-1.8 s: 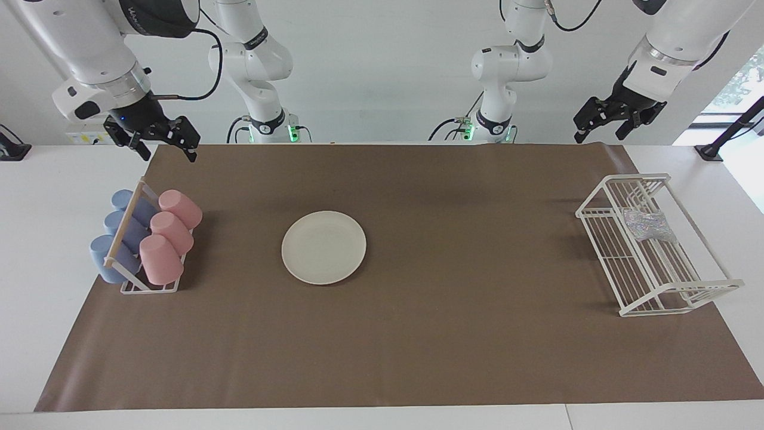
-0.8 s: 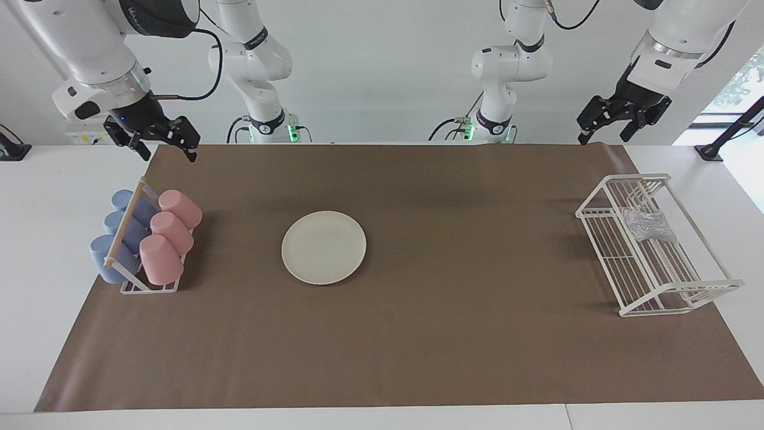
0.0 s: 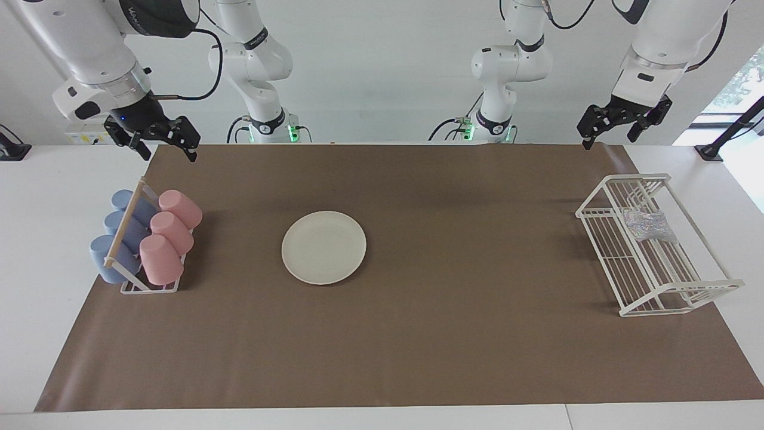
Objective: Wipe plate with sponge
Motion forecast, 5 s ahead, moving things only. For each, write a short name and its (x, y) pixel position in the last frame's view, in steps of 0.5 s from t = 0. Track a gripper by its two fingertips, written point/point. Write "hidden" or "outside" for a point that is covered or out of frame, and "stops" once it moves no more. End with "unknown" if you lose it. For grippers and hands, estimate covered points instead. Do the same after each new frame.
silver mesh sponge: (648, 225) (648, 225) (648, 225) (648, 225) (648, 225) (648, 225) (649, 225) (652, 225) (653, 226) (666, 222) (628, 221)
robot's left gripper: (588, 147)/(630, 139) (584, 166)/(628, 154) (585, 206)/(625, 193) (605, 222)/(643, 210) (618, 228)/(656, 214) (623, 229)/(658, 215) (625, 231)/(651, 220) (633, 230)/(645, 225) (638, 228)/(640, 227) (649, 225)/(651, 224) (623, 210)/(625, 209)
robot's right gripper: (152, 156)/(194, 157) (172, 156)/(214, 154) (172, 156)/(214, 154) (178, 144)/(218, 145) (183, 138)/(218, 149) (240, 134)/(255, 161) (303, 136)/(307, 163) (371, 123)/(375, 150) (391, 148)/(396, 177) stops

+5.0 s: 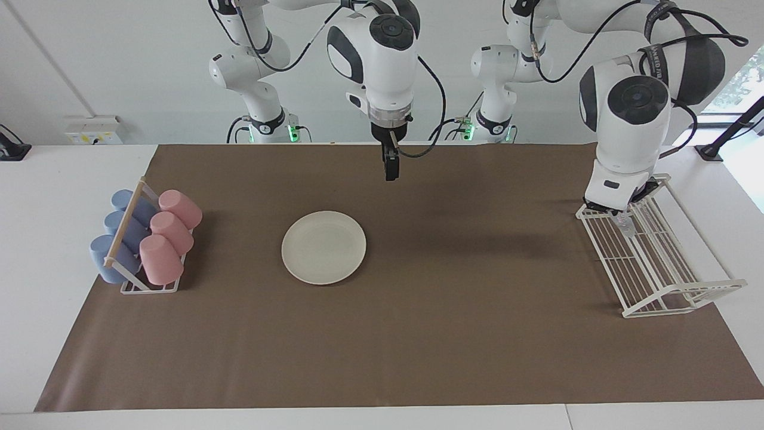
silver mesh sponge: (624, 221) (576, 214) (536, 212) (498, 198) (473, 186) (444, 175) (429, 171) (427, 172) (427, 171) (427, 171) (421, 174)
robot's left gripper: (619, 210)/(621, 209) (579, 204)/(580, 204) (545, 207)/(545, 207) (516, 193)/(516, 194) (492, 181)/(491, 182) (459, 168)/(459, 169) (445, 165)/(445, 166) (446, 165)/(446, 166) (445, 165)/(445, 166) (444, 163)/(444, 164) (445, 159)/(443, 167)
robot's right gripper: (387, 150)/(391, 180) (384, 152)/(387, 182) (383, 153)/(386, 183) (387, 155)/(390, 185) (397, 162)/(400, 191) (400, 163)/(409, 190) (411, 153)/(421, 180) (415, 158)/(425, 185) (419, 162)/(426, 181) (422, 171)/(423, 175) (420, 173)/(421, 176)

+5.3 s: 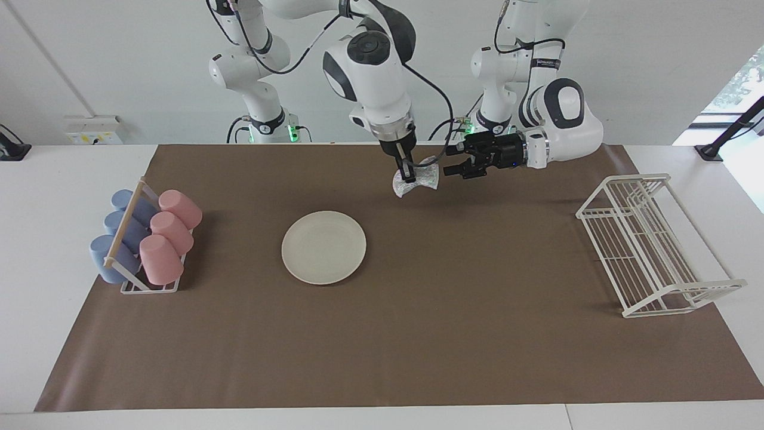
silver mesh sponge: (415, 178) (327, 223) (319, 237) (312, 242) (310, 249) (324, 253) (347, 250) (332, 253) (309, 254) (310, 252) (342, 249)
robot's left gripper: (450, 151)/(447, 171) (451, 152)/(450, 174) (460, 156)/(473, 173) (476, 152)/(500, 164) (512, 142)/(546, 148) (547, 137)/(587, 136) (564, 152)/(604, 150) (571, 166)/(610, 163) stops
robot's right gripper: (403, 184)/(404, 187) (324, 223)/(324, 226) (317, 235)/(316, 238) (306, 240)/(306, 242) (306, 249)/(305, 251) (321, 251)/(320, 254) (347, 249)/(347, 251) (326, 255)/(325, 258) (302, 250)/(302, 252) (308, 253)/(307, 256) (340, 249)/(339, 252)

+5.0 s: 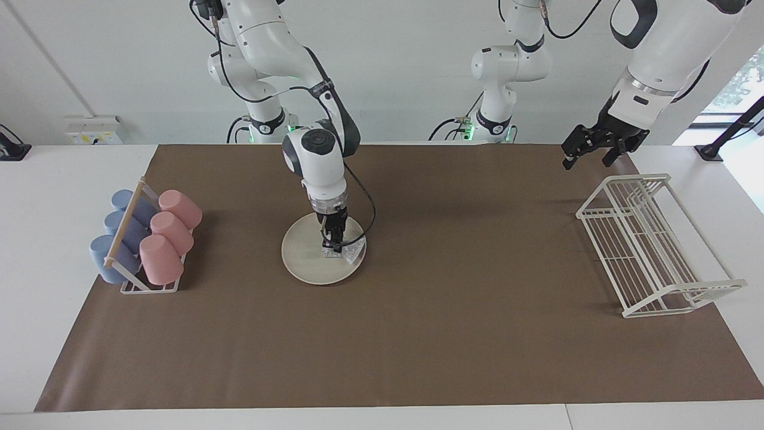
silver mesh sponge: (344, 248) (354, 247) (352, 233) (365, 199) (398, 176) (420, 167) (422, 176) (425, 184) stops
robot's left gripper: (569, 166)/(605, 163) (569, 166)/(605, 163) (568, 166)/(604, 163) (559, 163)/(582, 166) (527, 172)/(538, 185) (503, 173)/(506, 192) (474, 160)/(475, 183) (456, 161)/(459, 184) (439, 166)/(443, 184) (439, 173)/(441, 182) (440, 178)/(440, 180)
robot's right gripper: (341, 249)/(340, 252) (351, 249)/(350, 252) (338, 230)/(337, 233) (360, 197)/(359, 200) (395, 170)/(395, 173) (416, 167)/(417, 170) (424, 181)/(424, 183) (421, 187)/(421, 190) stops

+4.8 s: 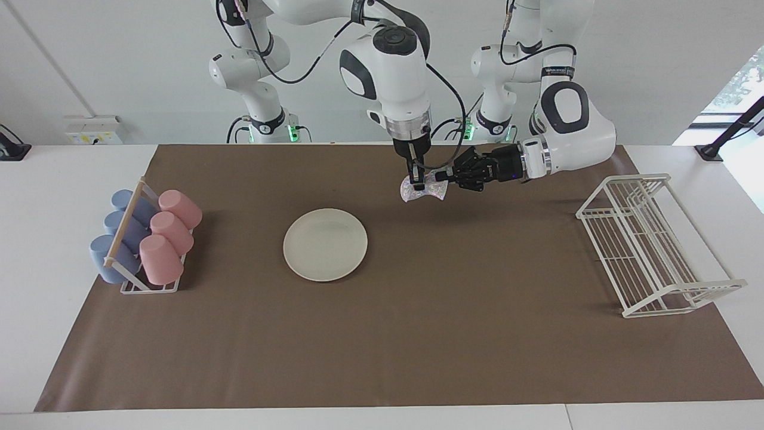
silver mesh sponge: (425, 185) (425, 185) (430, 186) (449, 190) (480, 189) (535, 183) (604, 175) (662, 177) (686, 197) (680, 212) (654, 225)
robot's left gripper: (440, 178)/(440, 179) (440, 178)/(441, 180) (442, 178)/(443, 180) (462, 184)/(463, 185) (493, 178)/(495, 179) (546, 170)/(548, 170) (611, 161)/(614, 160) (659, 168)/(661, 167) (670, 192)/(672, 191) (659, 212)/(661, 211) (641, 222)/(643, 222)
robot's right gripper: (420, 187)/(420, 190) (420, 186)/(420, 189) (400, 169)/(400, 188) (330, 179)/(329, 213) (225, 199)/(230, 232) (160, 190)/(184, 209) (172, 181)/(207, 186) (168, 171)/(206, 175) (150, 169)/(190, 170) (140, 163)/(181, 164) (142, 161)/(183, 163)

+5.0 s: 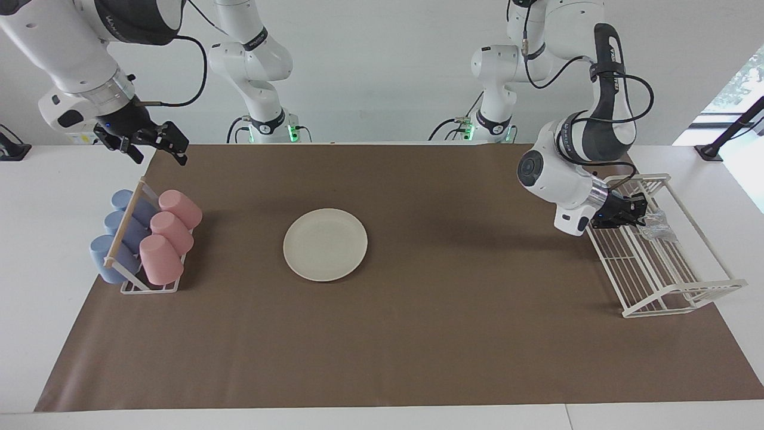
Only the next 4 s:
robot's left gripper: (642, 222)/(644, 221) (636, 225)/(641, 222) (619, 229)/(653, 214) (608, 229)/(645, 212) (592, 225)/(630, 206) (591, 190)/(625, 174) (580, 157)/(616, 149) (576, 153)/(612, 148) (575, 153)/(610, 149)

